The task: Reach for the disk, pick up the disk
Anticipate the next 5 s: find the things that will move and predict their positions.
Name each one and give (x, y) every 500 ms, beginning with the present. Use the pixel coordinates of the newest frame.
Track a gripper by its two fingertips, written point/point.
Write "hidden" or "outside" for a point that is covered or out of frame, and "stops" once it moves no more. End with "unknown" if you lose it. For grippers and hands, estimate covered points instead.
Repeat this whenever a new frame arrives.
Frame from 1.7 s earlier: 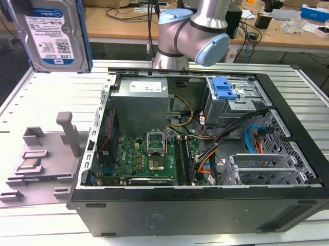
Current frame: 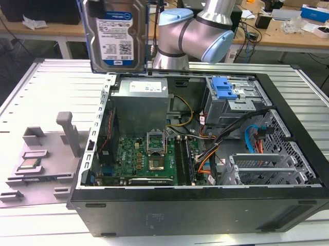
hard disk in blue caddy: (116, 32) (128, 33) (140, 33) (152, 34) (164, 34) (175, 34) (184, 34) (193, 34) (196, 36) (197, 38) (199, 41)
black robot gripper: (97, 16)/(99, 12) (110, 17)/(112, 12) (124, 18)/(125, 13) (138, 18)/(139, 14) (152, 19)/(152, 14) (163, 19)/(163, 15) (173, 20)/(173, 15) (183, 20)/(182, 15) (185, 22)/(185, 17) (186, 25)/(186, 20) (188, 28)/(187, 23)

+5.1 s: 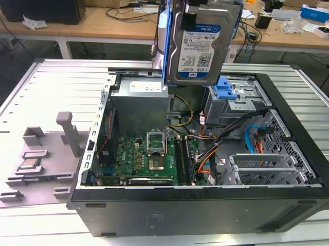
hard disk in blue caddy: (199, 43) (202, 49) (205, 56) (207, 63) (211, 70) (214, 78) (218, 88) (225, 97) (240, 98) (252, 105) (263, 112)
black robot gripper: (188, 30)/(187, 24) (190, 36)/(189, 31) (192, 43)/(191, 37) (195, 51)/(194, 44) (198, 60)/(196, 53) (200, 68)/(199, 61) (204, 80)/(203, 72) (210, 90)/(209, 81) (226, 92)/(224, 83) (239, 100)/(236, 91) (250, 109)/(247, 99)

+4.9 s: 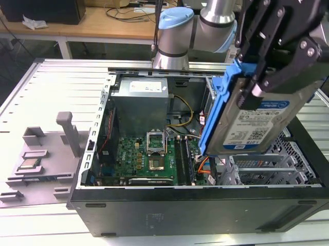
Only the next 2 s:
hard disk in blue caddy: (261, 111) (269, 116) (276, 121) (284, 125) (292, 130)
black robot gripper: (248, 108)/(245, 98) (258, 113)/(255, 104) (269, 118)/(265, 109) (279, 123)/(275, 114) (289, 128)/(285, 119)

